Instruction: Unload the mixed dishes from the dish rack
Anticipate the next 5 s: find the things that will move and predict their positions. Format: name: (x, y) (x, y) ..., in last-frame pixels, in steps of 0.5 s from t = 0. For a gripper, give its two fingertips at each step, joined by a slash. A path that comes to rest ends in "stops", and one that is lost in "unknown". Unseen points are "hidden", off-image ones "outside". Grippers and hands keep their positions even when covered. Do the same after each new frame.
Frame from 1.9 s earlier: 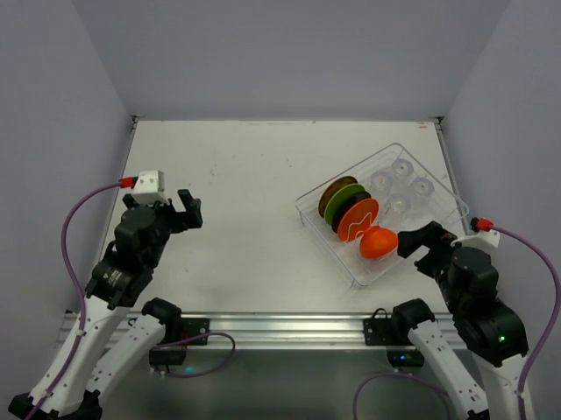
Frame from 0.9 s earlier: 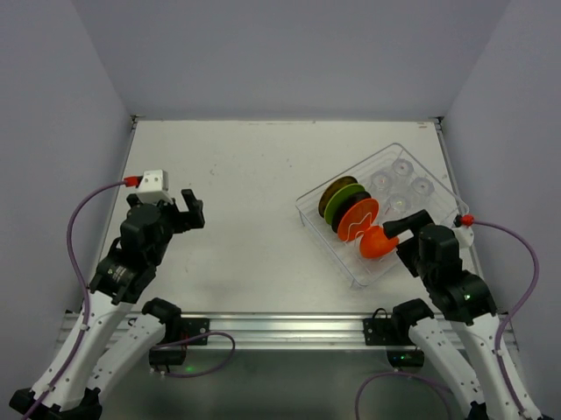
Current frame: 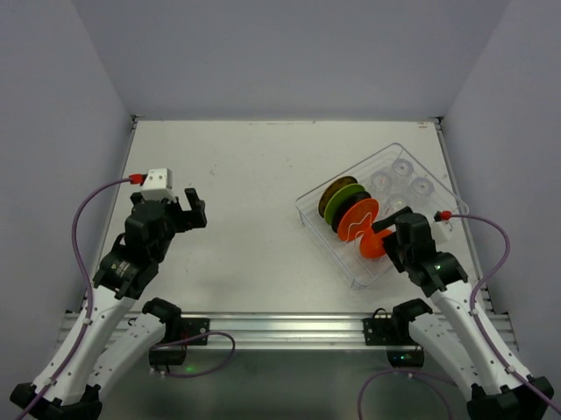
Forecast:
robot's right gripper: (376, 224)/(392, 250) (373, 218)/(388, 242) (370, 216)/(383, 238) (371, 222)/(380, 238) (372, 224)/(379, 238) (373, 226)/(379, 238) (372, 227)/(378, 239) (372, 227)/(378, 239) (371, 228)/(377, 239) (372, 231)/(376, 239) (373, 228)/(375, 233)

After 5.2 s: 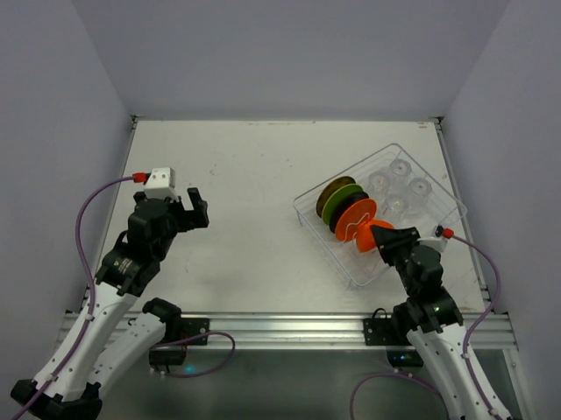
orange bowl: (375, 236) (376, 233) (373, 226) (337, 223) (284, 238) (268, 244) (264, 235) (251, 225) (220, 194) (175, 170) (176, 165)
robot's left gripper: (172, 205)/(205, 203) (172, 205)/(206, 203) (172, 205)/(205, 203) (181, 194)/(214, 192) (220, 174)/(248, 174) (227, 212)/(254, 213) (234, 228)/(258, 232) (240, 231)/(242, 231) (209, 191)/(211, 190) (171, 182)/(172, 181) (168, 176)/(172, 169)
robot's right gripper: (373, 227)/(375, 231) (373, 224)/(374, 226) (365, 216)/(366, 217) (346, 204)/(348, 204) (280, 262)/(280, 259) (268, 271)/(268, 268) (262, 256)/(261, 253) (254, 257)/(254, 247) (261, 238)/(282, 208) (314, 236)/(340, 217) (325, 244)/(351, 230)

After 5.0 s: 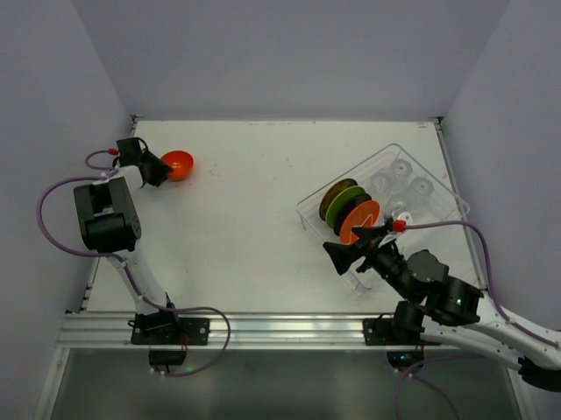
orange plate: (359, 221) (359, 221) (359, 221) (359, 221) (359, 221) (359, 221) (359, 221) (361, 219) (363, 215) (371, 201) (331, 195)
robot's left gripper: (168, 175)/(172, 170) (156, 184)/(172, 162) (181, 177)/(210, 164) (172, 213)/(205, 207) (165, 210)/(198, 204) (170, 211)/(202, 206) (171, 211)/(204, 206) (173, 212)/(205, 207) (173, 212)/(206, 207) (176, 208)/(209, 204) (230, 161)/(254, 155)
robot's right gripper: (325, 244)/(351, 230) (321, 232)/(349, 227) (332, 217)/(359, 225) (345, 208)/(368, 221) (349, 205)/(364, 216) (354, 207)/(363, 214) (356, 206)/(362, 212) (361, 207)/(362, 209) (367, 203)/(368, 204) (377, 189)/(378, 190) (320, 223)/(321, 221)

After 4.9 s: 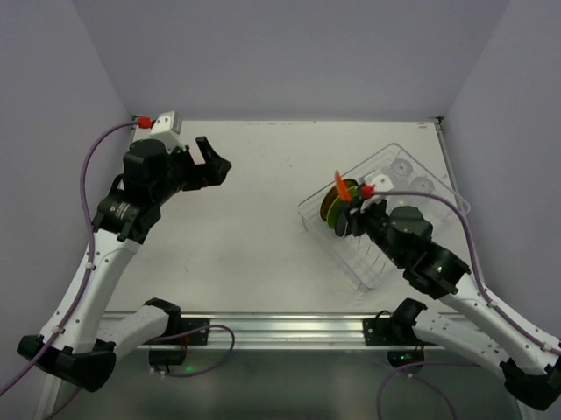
orange plate: (344, 190) (303, 207) (288, 199) (271, 196) (253, 186) (244, 183) (240, 185) stops
robot's left gripper: (200, 169)/(230, 164) (253, 184)/(272, 176) (264, 193)/(273, 190) (262, 197)/(263, 197) (233, 183)/(233, 183) (227, 183)/(227, 183) (214, 192)/(230, 179) (204, 187)/(230, 175) (167, 207)/(199, 200) (169, 212)/(201, 206) (170, 212)/(202, 206)
robot's right gripper: (341, 202)/(343, 201) (298, 226)/(298, 224) (281, 218)/(282, 216) (272, 229)/(283, 202) (292, 199)/(322, 181) (335, 206)/(361, 203) (335, 211)/(365, 218) (349, 197)/(371, 213) (351, 192)/(362, 204) (346, 197)/(352, 204) (349, 202)/(351, 205)

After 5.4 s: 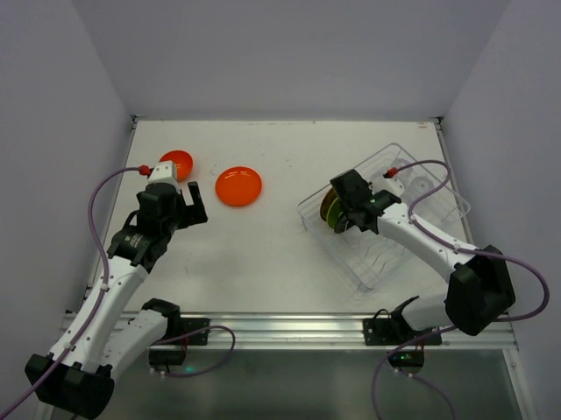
black plate: (353, 213) (362, 201) (349, 193) (306, 198) (276, 209) (258, 208) (246, 211) (239, 202) (227, 182) (231, 179) (237, 184)
robot's left gripper: (170, 212)/(202, 206) (170, 212)/(202, 206) (169, 209)/(201, 202) (221, 190)/(241, 175) (218, 214)/(231, 193) (217, 219)/(230, 198) (221, 209)/(222, 209) (223, 208)/(223, 208) (203, 188)/(203, 188) (212, 174)/(212, 174) (214, 187)/(221, 181)
robot's right gripper: (351, 204)/(353, 206) (358, 195)/(358, 195) (359, 185)/(359, 185) (297, 230)/(298, 229) (276, 228)/(277, 227) (260, 226)/(260, 225) (250, 229)/(250, 229) (246, 237)/(247, 211) (281, 202)/(313, 178) (355, 189)/(387, 186) (342, 194)/(375, 191)

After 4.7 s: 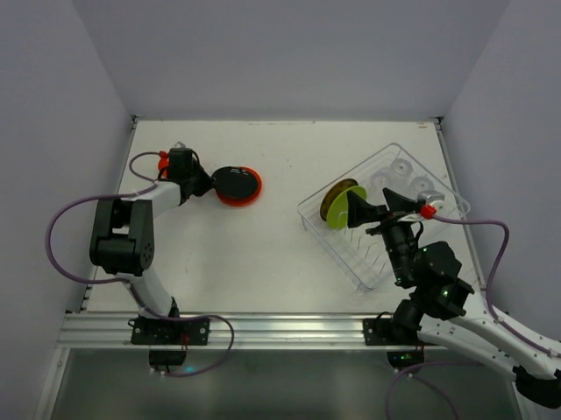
green plate: (346, 207) (346, 207) (346, 207) (346, 207) (346, 207) (346, 207) (347, 207) (354, 197) (310, 197) (274, 227) (256, 225)
robot's left gripper: (216, 183)/(216, 183) (213, 195)/(234, 181) (199, 180)/(226, 167) (180, 207)/(211, 205) (184, 211)/(214, 209) (185, 209)/(215, 208) (186, 209)/(216, 209) (185, 209)/(215, 208) (217, 194)/(237, 186) (225, 211)/(238, 195) (232, 213)/(234, 211)
robot's right gripper: (349, 192)/(381, 189) (338, 189)/(372, 187) (329, 189)/(360, 193) (335, 195)/(357, 208) (335, 192)/(349, 203) (340, 195)/(344, 199) (345, 197)/(346, 198) (353, 184)/(354, 185) (310, 215)/(312, 214) (279, 251)/(280, 249) (260, 245)/(260, 244)

